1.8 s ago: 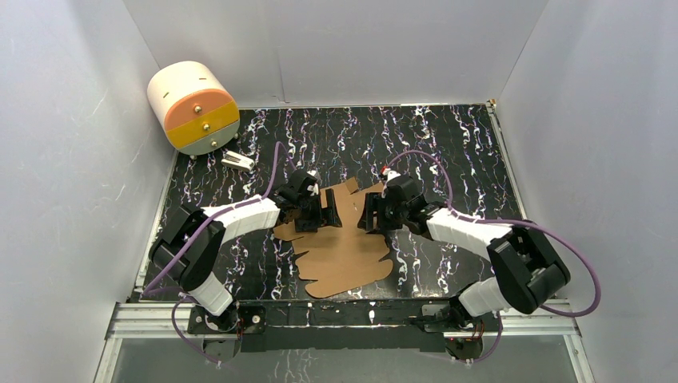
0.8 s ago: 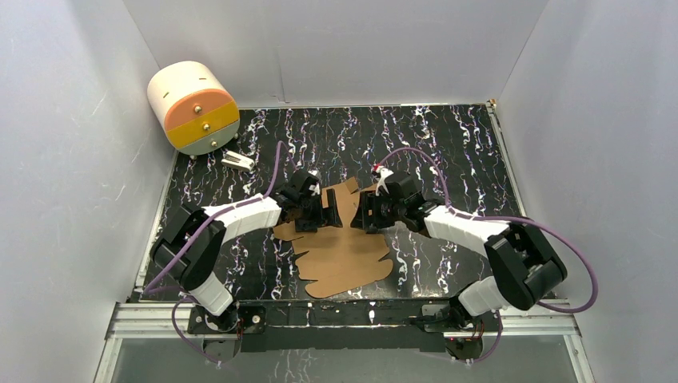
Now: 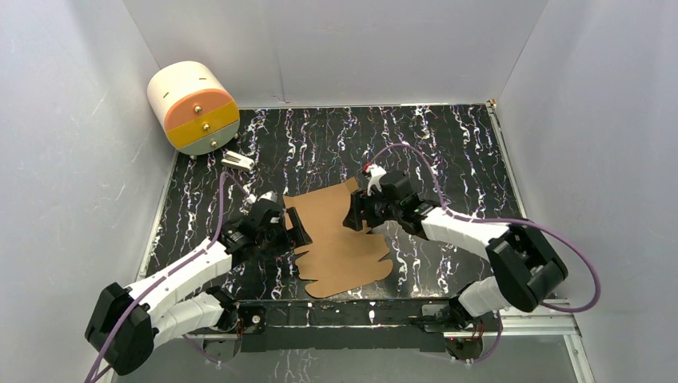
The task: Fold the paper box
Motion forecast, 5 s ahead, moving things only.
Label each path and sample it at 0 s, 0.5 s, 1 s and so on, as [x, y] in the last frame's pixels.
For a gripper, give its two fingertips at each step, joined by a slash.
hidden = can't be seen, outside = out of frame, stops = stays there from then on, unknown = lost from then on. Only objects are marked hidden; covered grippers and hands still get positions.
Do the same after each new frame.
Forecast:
robot's left gripper: [288, 250]/[311, 240] [287, 255]/[310, 244] [293, 250]/[316, 239] [298, 247]/[318, 237] [303, 244]/[323, 234] [316, 235]/[335, 226] [311, 233]/[333, 224] [282, 202]/[305, 193] [283, 199]/[297, 193] [291, 201]/[295, 200] [298, 194]/[298, 194]
robot's right gripper: [344, 222]/[361, 215] [335, 230]/[351, 222] [333, 229]/[349, 222] [332, 230]/[348, 223] [331, 229]/[347, 221] [330, 228]/[346, 220] [330, 228]/[346, 220] [334, 219]/[352, 209] [341, 217]/[361, 207] [343, 217]/[364, 207] [343, 207]/[365, 193]

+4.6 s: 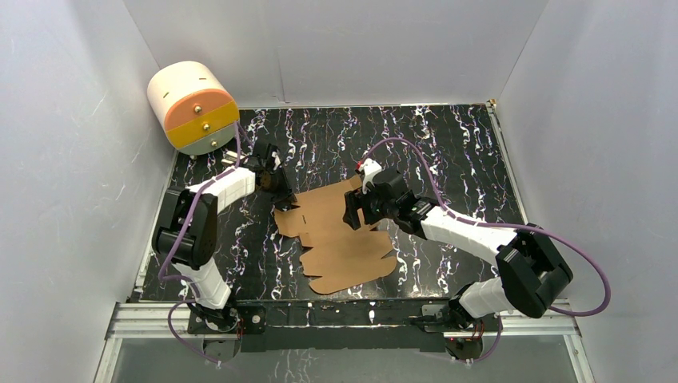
brown cardboard box: [339, 235] [336, 226] [343, 222] [348, 221] [344, 224] [337, 227] [335, 234] [335, 242] [336, 241] [338, 233] [340, 226]
robot's left gripper: [293, 201]/[296, 200] [298, 189]/[298, 189] [310, 176]/[310, 176] [314, 175]/[314, 175] [315, 178]/[315, 178] [310, 177]/[313, 177] [284, 169]/[291, 168] [271, 190]/[278, 187] [275, 195]/[283, 191] [269, 185]/[277, 181] [272, 184]/[279, 180]
robot's right gripper: [344, 218]/[364, 207] [342, 200]/[364, 185] [351, 177]/[370, 159] [346, 177]/[358, 159] [346, 179]/[349, 173] [341, 181]/[341, 181] [339, 177]/[339, 177] [347, 197]/[347, 197] [344, 201]/[344, 201] [335, 191]/[335, 191] [337, 195]/[337, 195]

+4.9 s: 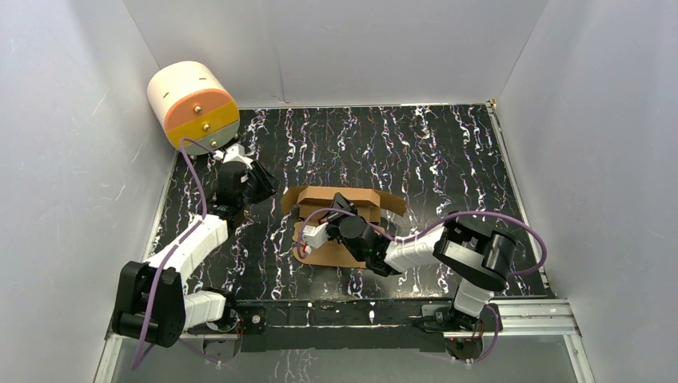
robot's left gripper: [271, 184]/[278, 180] [285, 189]/[291, 186] [292, 196]/[296, 194] [298, 198]/[301, 197] [302, 205]/[305, 204] [306, 211]/[311, 212] [310, 210]/[315, 211] [312, 208]/[316, 209] [314, 204]/[316, 204] stops
robot's right gripper: [336, 194]/[336, 194] [337, 195]/[337, 195] [336, 195]/[336, 195] [337, 197]/[337, 197] [338, 198]/[338, 198] [338, 200]/[338, 200] [338, 201]/[338, 201] [338, 201]/[338, 201] [339, 205]/[338, 201] [344, 208]/[344, 203] [346, 207]/[346, 206]

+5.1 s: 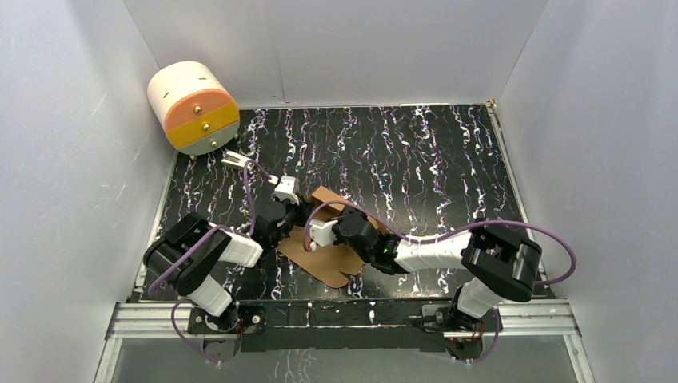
brown cardboard box: [331, 236] [331, 236] [331, 236] [334, 227] [338, 217] [337, 217] [337, 217] [337, 217] [336, 217] [334, 219] [322, 223]
robot's left gripper: [312, 201]/[313, 201] [313, 198]/[317, 198] [314, 196]/[316, 196] [314, 195]/[316, 196] [303, 193]/[306, 193] [293, 193]/[304, 193] [281, 196]/[303, 194] [299, 201]/[323, 197] [318, 213]/[341, 210] [323, 210]/[345, 213] [338, 215]/[361, 225]
robot's right gripper: [346, 207]/[346, 206] [347, 207]/[347, 207] [346, 207]/[346, 207] [346, 207]/[346, 206] [341, 213]/[344, 200] [350, 199]/[370, 175] [378, 175]/[405, 160] [390, 187]/[413, 176] [382, 192]/[398, 182] [379, 193]/[383, 189] [372, 201]/[373, 199]

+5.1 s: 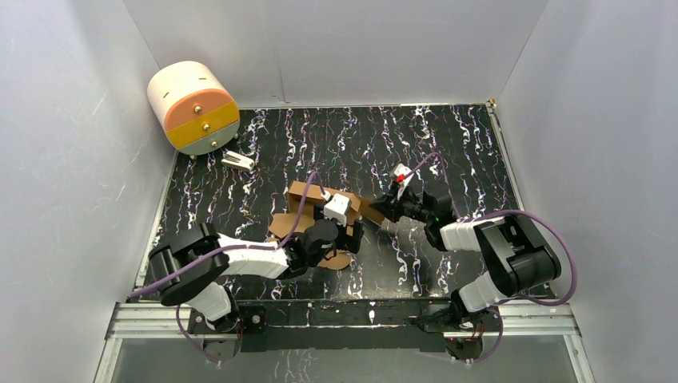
brown cardboard box: [319, 224] [319, 224] [319, 223] [319, 219] [315, 216] [312, 216] stops
robot's left gripper: [339, 218]/[363, 229] [335, 215]/[358, 227] [337, 209]/[360, 220] [336, 208]/[353, 214] [330, 207]/[345, 211] [324, 212]/[339, 215] stops
robot's right gripper: [370, 203]/[371, 201] [369, 201]/[370, 200] [370, 199]/[370, 199] [370, 200]/[370, 200] [370, 202]/[370, 201] [364, 205]/[371, 195] [349, 198]/[358, 188] [342, 197]/[352, 188] [346, 194]/[357, 183] [356, 196]/[370, 184] [368, 189]/[379, 180]

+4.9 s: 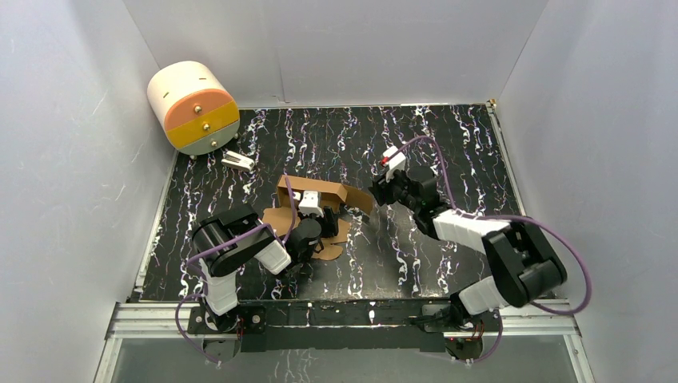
robot's left gripper: [326, 212]/[337, 213] [326, 212]/[337, 213] [326, 212]/[338, 213] [326, 213]/[341, 215] [313, 208]/[331, 206] [303, 202]/[312, 193] [306, 197]/[309, 190] [307, 191]/[308, 185] [309, 186]/[309, 186] [308, 190]/[308, 190] [310, 193]/[310, 193]
robot's right gripper: [369, 186]/[381, 177] [356, 202]/[362, 195] [349, 206]/[354, 199] [348, 207]/[354, 200] [350, 211]/[356, 205] [351, 213]/[357, 206] [350, 215]/[356, 208] [349, 215]/[355, 207] [344, 225]/[350, 216] [336, 223]/[344, 212] [338, 217]/[349, 206]

